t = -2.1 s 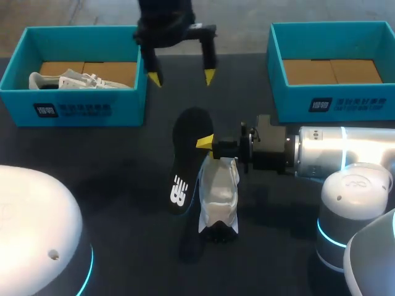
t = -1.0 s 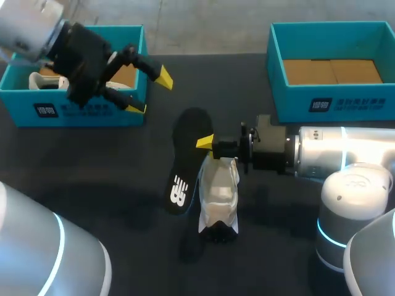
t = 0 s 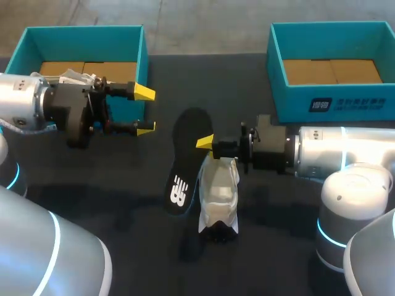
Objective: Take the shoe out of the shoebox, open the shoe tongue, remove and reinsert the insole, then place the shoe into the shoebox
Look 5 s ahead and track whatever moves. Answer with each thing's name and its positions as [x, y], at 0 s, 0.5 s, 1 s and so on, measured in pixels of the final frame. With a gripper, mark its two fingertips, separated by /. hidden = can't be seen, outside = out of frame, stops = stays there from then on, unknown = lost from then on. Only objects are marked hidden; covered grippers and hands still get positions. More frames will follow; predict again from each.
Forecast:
black insole with white logo: [188, 160] [188, 160] [188, 160] [188, 160] [188, 160] [188, 160] [188, 160] [188, 160] [189, 160] [189, 165] [184, 177]
robot's left gripper: [154, 97]/[154, 125] [150, 114]/[150, 142] [164, 119]/[163, 145] [182, 124]/[181, 144] [190, 127]/[190, 142] [193, 133]/[192, 142] [189, 136]/[189, 144] [190, 140]/[190, 143] [191, 141]/[191, 143] [192, 145]/[192, 147] [189, 157]/[189, 159]
robot's right gripper: [197, 145]/[197, 146] [197, 145]/[197, 146] [197, 145]/[197, 146] [197, 145]/[197, 146] [197, 145]/[197, 146] [197, 145]/[197, 146] [197, 145]/[197, 146] [197, 145]/[197, 146] [197, 145]/[198, 147] [198, 135]/[203, 156] [211, 139]/[219, 167]

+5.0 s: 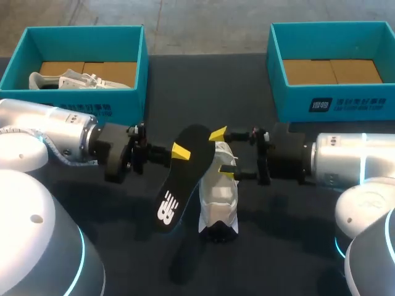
black insole with white logo: [184, 177] [183, 198] [179, 216] [177, 225] [176, 225] [176, 224] [177, 218] [180, 212] stops
robot's left gripper: [189, 157]/[189, 159] [191, 178]/[191, 180] [191, 195]/[190, 198] [190, 208]/[190, 210] [189, 209]/[189, 211] [190, 208]/[190, 210] [191, 202]/[191, 204] [193, 197]/[193, 200] stops
robot's right gripper: [211, 139]/[219, 167] [222, 156]/[233, 186] [231, 180]/[245, 210] [227, 198]/[242, 229] [233, 210]/[246, 241] [239, 202]/[257, 231] [237, 206]/[262, 231] [232, 200]/[259, 225] [233, 195]/[259, 221] [240, 191]/[263, 218] [245, 185]/[268, 211]

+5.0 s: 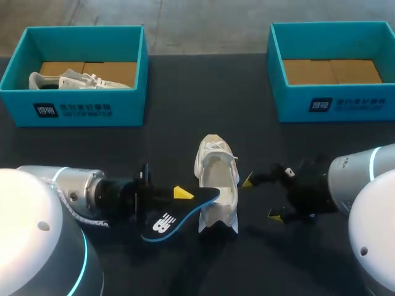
black insole with white logo: [179, 212] [179, 209] [180, 206] [182, 203] [183, 204] stops
robot's left gripper: [192, 199]/[192, 201] [192, 197]/[192, 199] [193, 193]/[193, 196] [194, 191]/[194, 193] [195, 192]/[195, 194] [196, 193]/[196, 195] [195, 193]/[195, 195] [195, 194]/[195, 196] [195, 196]/[195, 198] stops
robot's right gripper: [245, 185]/[268, 211] [246, 182]/[269, 208] [246, 181]/[269, 206] [244, 174]/[269, 197] [252, 175]/[278, 196] [254, 176]/[283, 196] [251, 174]/[282, 190] [250, 182]/[280, 197] [255, 182]/[283, 199] [260, 184]/[285, 203] [259, 187]/[282, 206]

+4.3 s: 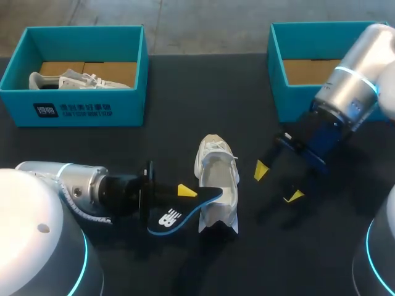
black insole with white logo: [184, 208] [185, 206] [185, 204] [186, 202] [186, 200] [189, 197] [193, 195] [196, 194] stops
robot's left gripper: [196, 196]/[196, 199] [197, 197]/[197, 199] [198, 195]/[198, 197] [200, 192]/[199, 195] [198, 189]/[198, 191] [202, 191]/[201, 194] [202, 191]/[202, 193] [206, 191]/[206, 193] [205, 190]/[205, 192] [202, 188]/[202, 190] [207, 189]/[207, 192]
robot's right gripper: [258, 181]/[285, 200] [260, 186]/[284, 206] [259, 190]/[281, 209] [258, 193]/[279, 212] [259, 193]/[279, 211] [257, 201]/[276, 216] [255, 205]/[274, 218] [254, 206]/[273, 219] [250, 210]/[270, 220] stops

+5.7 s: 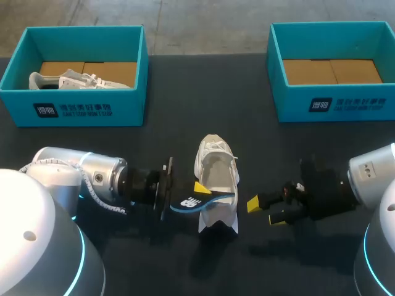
black insole with white logo: [201, 199] [204, 199] [207, 200] [206, 200] [207, 201] [207, 201] [207, 202] [208, 201] [209, 200] [209, 199] [212, 196]
robot's right gripper: [249, 210]/[269, 220] [249, 210]/[269, 220] [249, 210]/[269, 220] [249, 210]/[269, 220] [248, 210]/[268, 220] [243, 212]/[263, 222] [239, 215]/[259, 224] stops

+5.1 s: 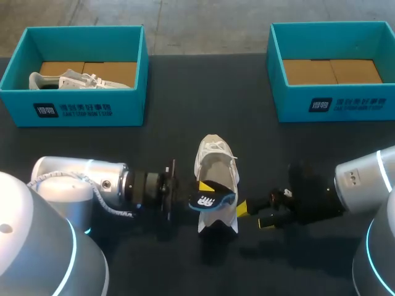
black insole with white logo: [212, 195] [215, 194] [216, 194] [215, 195] [216, 197] [216, 199] [216, 199] [216, 199] [216, 195] [217, 192] [217, 189]

